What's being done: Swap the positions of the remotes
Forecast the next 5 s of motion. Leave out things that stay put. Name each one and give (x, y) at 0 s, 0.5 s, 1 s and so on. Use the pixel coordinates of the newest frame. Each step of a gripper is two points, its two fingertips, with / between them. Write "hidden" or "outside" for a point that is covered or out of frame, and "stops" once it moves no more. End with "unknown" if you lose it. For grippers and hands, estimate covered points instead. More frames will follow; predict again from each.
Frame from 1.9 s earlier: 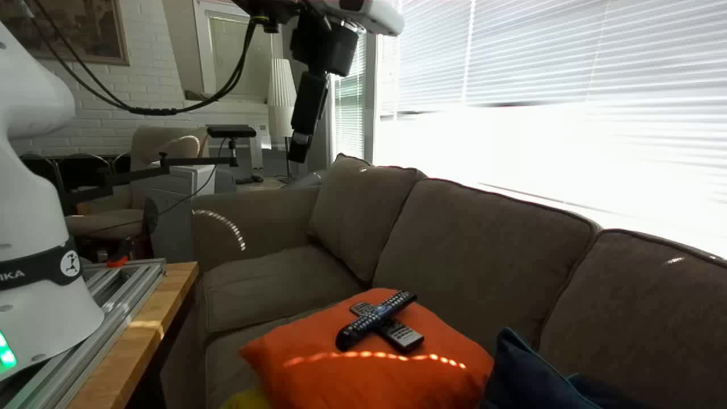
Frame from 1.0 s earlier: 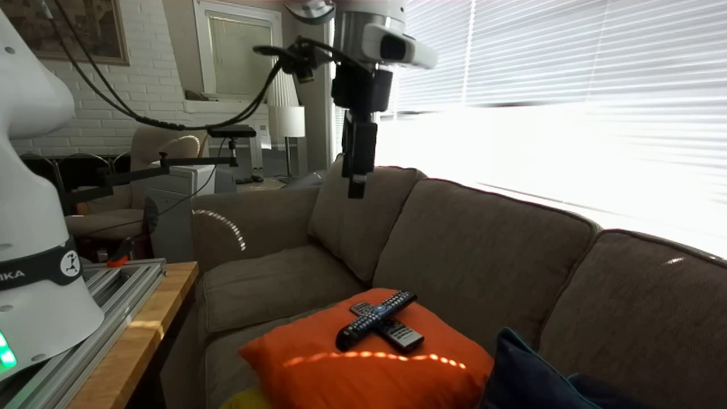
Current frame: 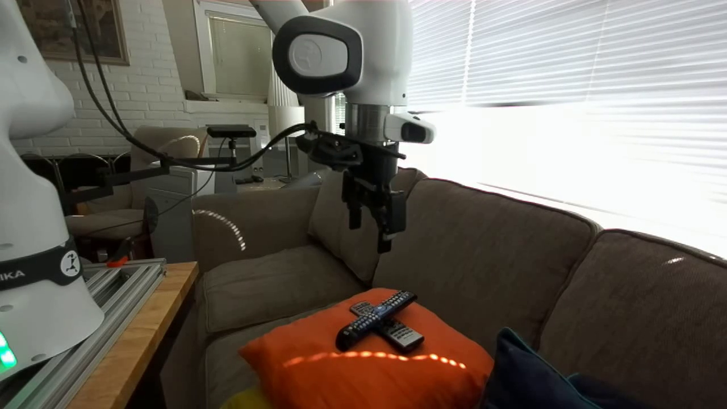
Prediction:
gripper: (384, 251)/(357, 230) (369, 265)/(334, 244) (377, 278)/(343, 260) (379, 301)/(346, 281) (383, 307)/(350, 286) (394, 303)/(358, 286) (395, 304)/(361, 288) (389, 318)/(357, 303) (382, 329)/(352, 311) (377, 329)/(358, 317) (377, 322)/(360, 313)

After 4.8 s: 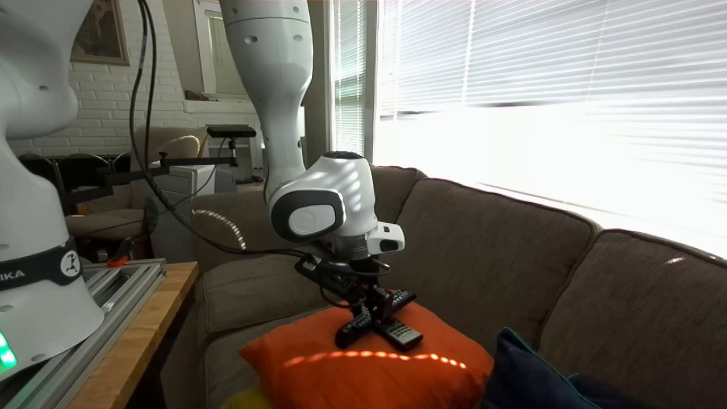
long black remote: (375, 318) (373, 293) (367, 292) (361, 294) (358, 295) (357, 310) (359, 324) (362, 327) stops
gripper: (376, 328)/(360, 318) (376, 302)/(358, 294) (386, 283)/(361, 280) (374, 303)/(347, 303) (370, 299)/(345, 302) (368, 315)/(347, 323) (374, 326)/(355, 336) (377, 325)/(358, 335) (385, 313)/(352, 329) (406, 293)/(375, 310) (413, 293)/(382, 311)

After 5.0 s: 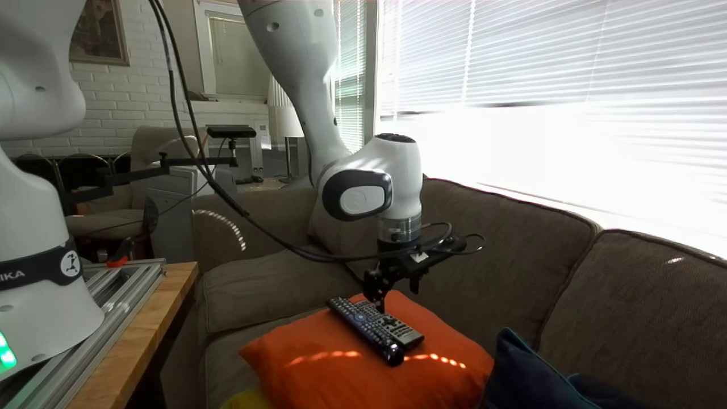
silver-grey remote: (386, 324) (387, 324) (387, 325) (388, 324) (394, 307) (389, 293) (367, 290) (360, 294) (362, 302) (364, 309) (367, 314)
gripper: (413, 293)/(382, 311) (412, 303)/(381, 321) (411, 314)/(380, 332) (410, 325)/(382, 341) (411, 324)/(392, 333) (408, 296)/(387, 304) (382, 301)/(357, 307) (379, 306)/(353, 312) (380, 314)/(354, 320) (380, 323)/(355, 329) (386, 323)/(362, 330)

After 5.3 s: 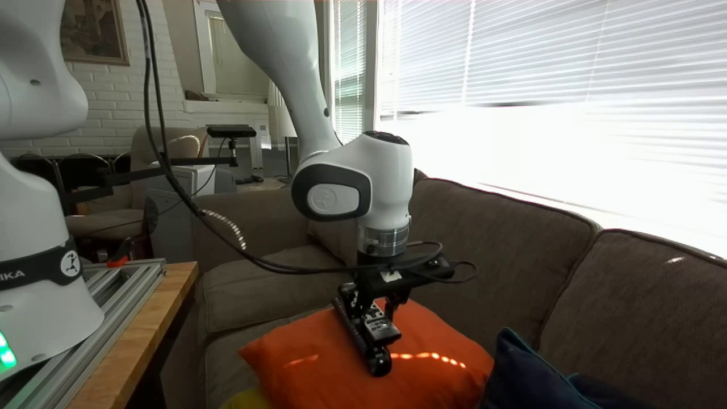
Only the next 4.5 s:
gripper: (387, 323)/(363, 330) (387, 323)/(362, 331) (384, 324)/(360, 332) (385, 326)/(360, 333) (394, 320)/(352, 332) (391, 288)/(348, 291) (400, 237)/(353, 234) (400, 232)/(352, 229) (412, 242)/(368, 239) (378, 259)/(348, 246)

